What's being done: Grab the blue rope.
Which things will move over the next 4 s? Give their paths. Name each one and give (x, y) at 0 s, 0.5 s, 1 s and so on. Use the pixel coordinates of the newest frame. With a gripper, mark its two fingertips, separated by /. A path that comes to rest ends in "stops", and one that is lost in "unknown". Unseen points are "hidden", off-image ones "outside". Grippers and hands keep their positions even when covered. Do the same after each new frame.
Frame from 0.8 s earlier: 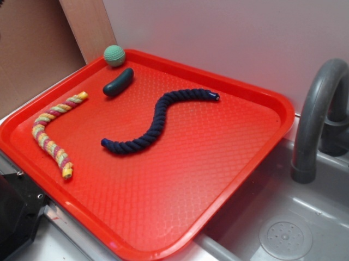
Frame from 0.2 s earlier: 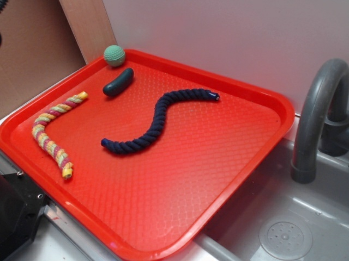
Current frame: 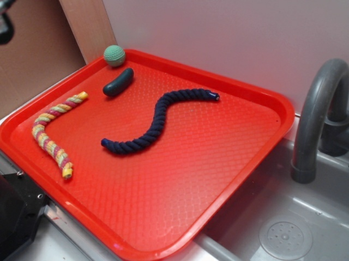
dark blue rope: (159, 120) (159, 120) (159, 120) (158, 122) (158, 124) (158, 125) (158, 125) (116, 77) (91, 48)
robot's right gripper: outside/(4, 39) (6, 21)/(50, 17) (63, 43)/(109, 35) (119, 88)/(159, 87) (131, 126)/(170, 127) (145, 133)/(181, 135) (152, 134)/(171, 135) (114, 93)/(131, 94) (69, 14)/(85, 14)

